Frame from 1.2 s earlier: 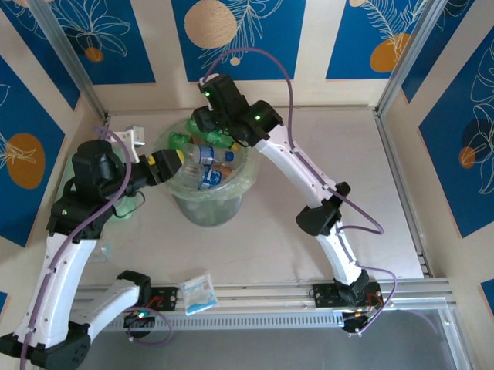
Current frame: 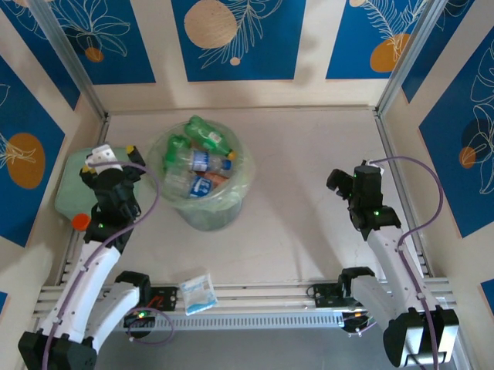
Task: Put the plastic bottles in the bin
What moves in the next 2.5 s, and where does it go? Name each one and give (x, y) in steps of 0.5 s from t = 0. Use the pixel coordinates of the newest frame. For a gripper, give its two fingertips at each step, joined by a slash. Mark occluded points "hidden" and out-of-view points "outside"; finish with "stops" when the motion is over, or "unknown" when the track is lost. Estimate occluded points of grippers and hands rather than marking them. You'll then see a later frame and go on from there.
green bottle with yellow cap: (209, 137) (214, 136) (218, 135) (222, 133) stops
green plastic bottle: (175, 153) (179, 152) (182, 151) stops
clear bottle with blue cap: (201, 161) (206, 160) (210, 159) (215, 158) stops
clear bottle with blue label: (190, 184) (195, 182) (199, 180) (204, 178) stops
robot's left gripper: (93, 163)/(125, 149) (86, 155)/(119, 143) (121, 189)/(149, 185) (137, 174)/(164, 172) (142, 174)/(169, 173) (145, 173)/(172, 174)
robot's right gripper: (339, 176)/(364, 189) (338, 174)/(363, 186) (338, 188)/(364, 198) (319, 178)/(344, 180) (316, 173)/(340, 173) (315, 172)/(340, 173)

